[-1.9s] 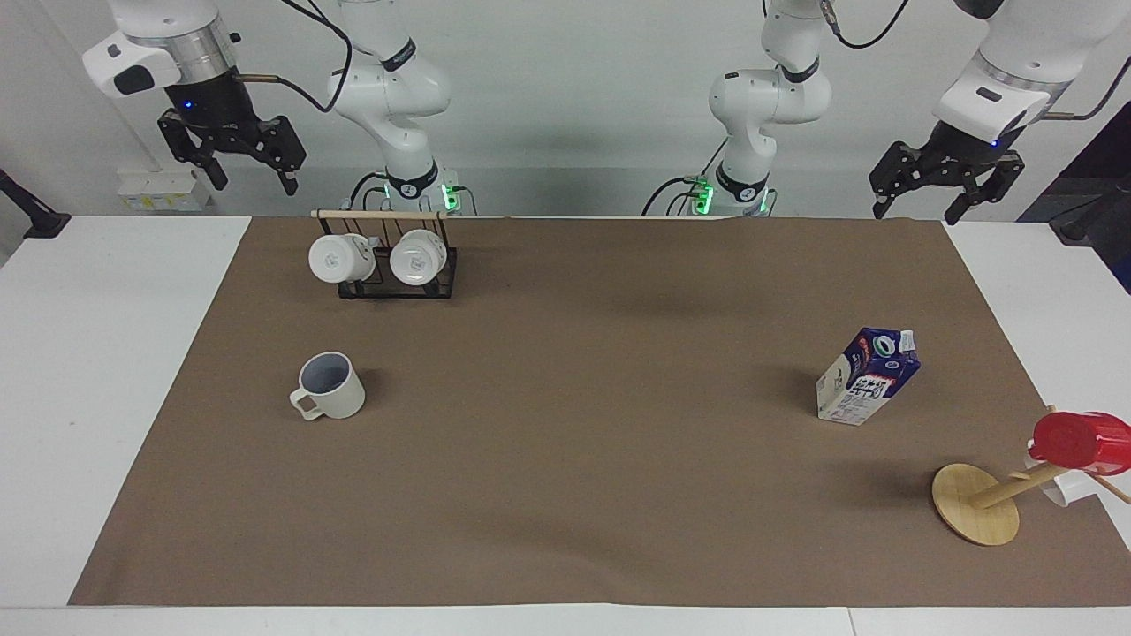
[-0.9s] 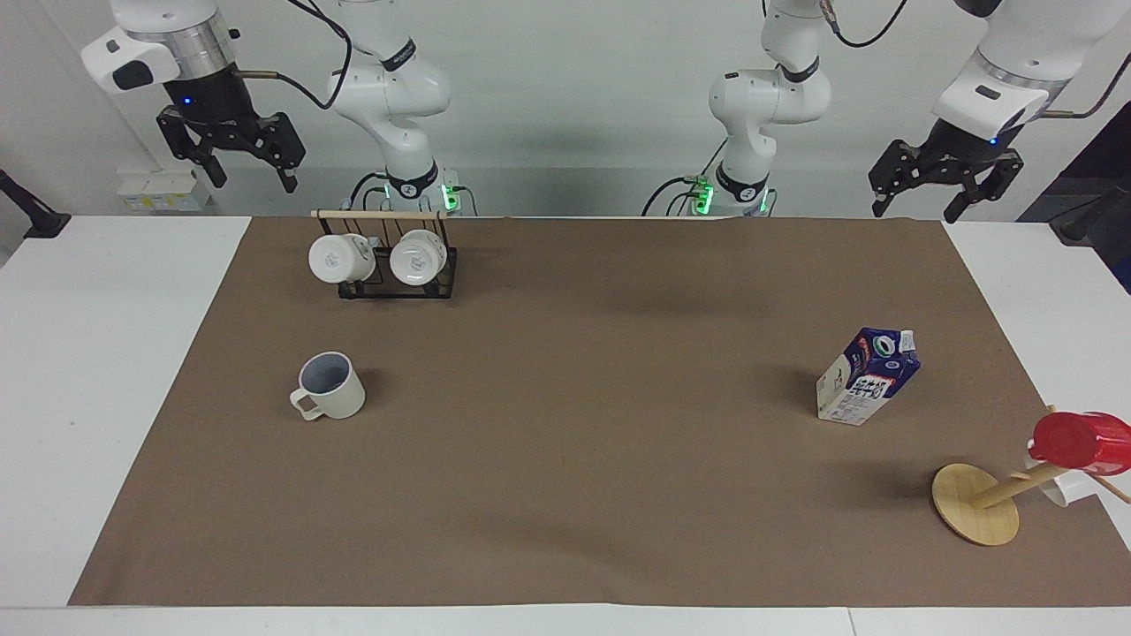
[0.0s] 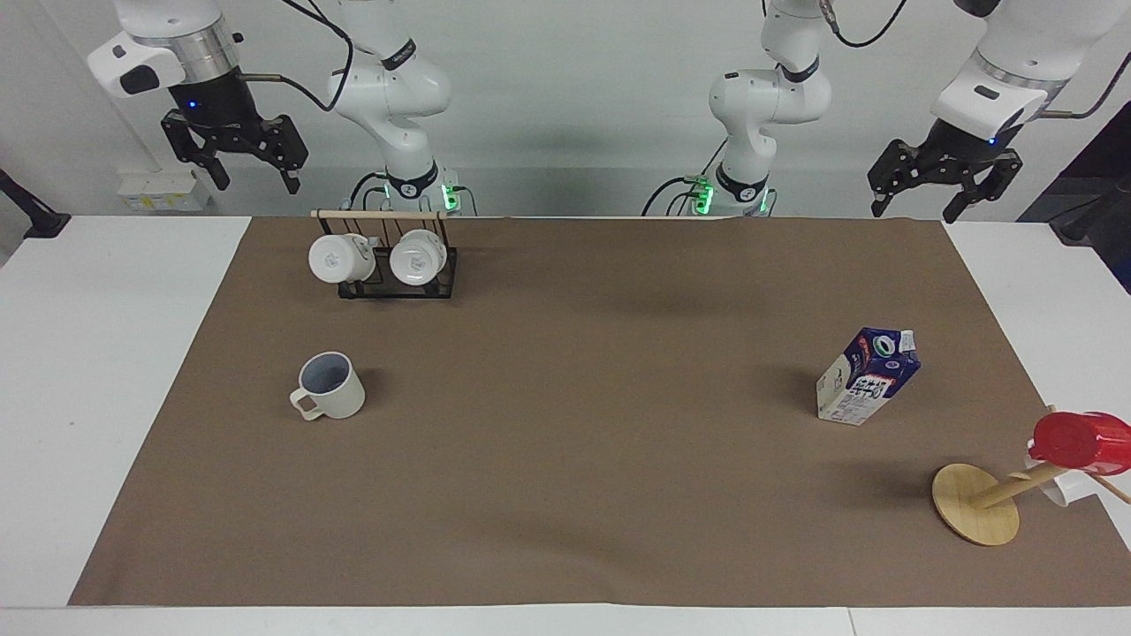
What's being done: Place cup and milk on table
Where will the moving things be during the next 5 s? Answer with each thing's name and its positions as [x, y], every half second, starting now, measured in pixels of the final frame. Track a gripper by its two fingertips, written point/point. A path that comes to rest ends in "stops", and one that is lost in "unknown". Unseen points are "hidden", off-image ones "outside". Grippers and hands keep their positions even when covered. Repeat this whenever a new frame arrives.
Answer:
white mug: [329, 385] [329, 385] [329, 385] [329, 385] [329, 385] [329, 385] [330, 387] [326, 386] [356, 373] [437, 363] [509, 357]
robot's left gripper: [880, 213]/[947, 218] [879, 213]/[946, 218] [879, 213]/[946, 218] [879, 213]/[946, 218] [880, 213]/[947, 219] [882, 215]/[949, 220] [883, 215]/[951, 221] [884, 221]/[951, 225] [884, 231]/[951, 236] [875, 261]/[940, 266] [876, 287]/[940, 292]
robot's right gripper: [226, 185]/[291, 189] [237, 227]/[301, 231] [286, 304]/[346, 305] [313, 359]/[368, 359] [329, 376]/[383, 374] [328, 383]/[381, 380] [343, 386]/[368, 384] [353, 385]/[356, 385] [366, 366]/[369, 366] [466, 357]/[468, 357] [534, 354]/[536, 354]

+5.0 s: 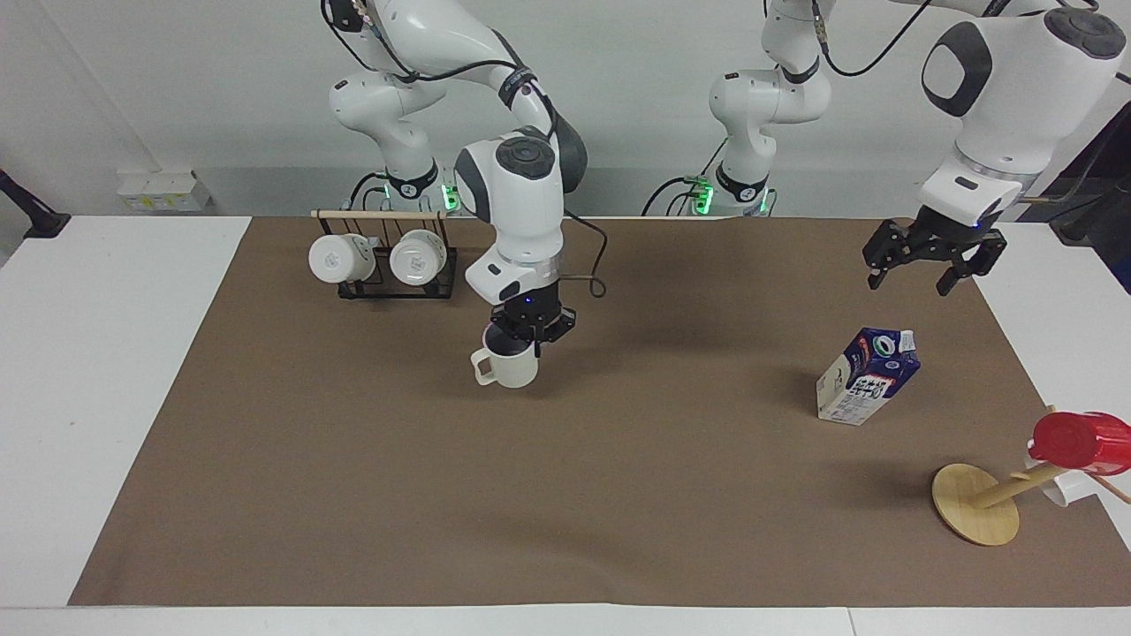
white mug: [507, 357] [539, 364] stops
blue and white milk carton: [866, 376] [866, 376] [866, 376] [866, 376] [866, 376] [866, 376] [866, 377] [834, 370] [738, 353] [667, 347] [627, 357]
robot's left gripper: [875, 285]/[940, 290] [874, 304]/[936, 310] [872, 319]/[934, 325] [868, 331]/[929, 336] [860, 348]/[920, 353] [857, 352]/[916, 359] [870, 358]/[900, 361] [858, 342]/[889, 346] [734, 326]/[764, 327] [662, 317]/[690, 316] [615, 331]/[643, 328]
robot's right gripper: [532, 354]/[534, 354] [562, 364]/[565, 364] [562, 367]/[565, 367] [557, 367]/[571, 368] [524, 343]/[575, 348] [474, 296]/[530, 301] [367, 247]/[428, 249] [278, 245]/[341, 247] [236, 243]/[297, 247] [217, 199]/[281, 205] [228, 190]/[292, 195]

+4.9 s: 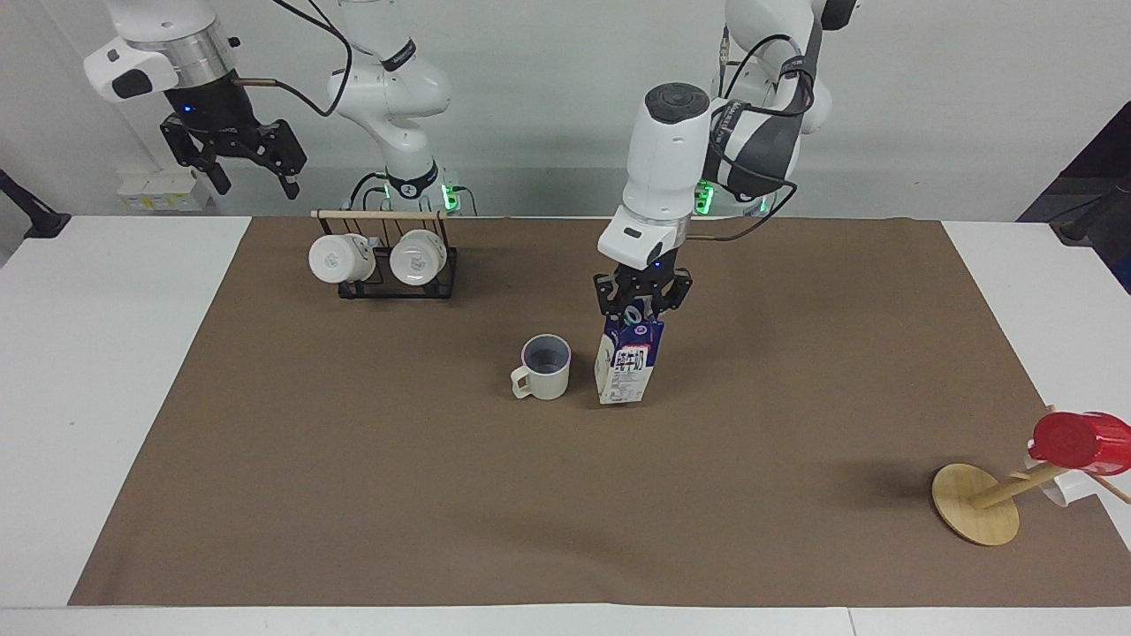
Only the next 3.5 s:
robot's left gripper: [620, 330]/[648, 328] [612, 332]/[638, 329] [599, 329]/[653, 324] [627, 305]/[683, 300] [732, 277]/[794, 278] [841, 241]/[906, 247] [855, 209]/[921, 217] [852, 206]/[917, 214]

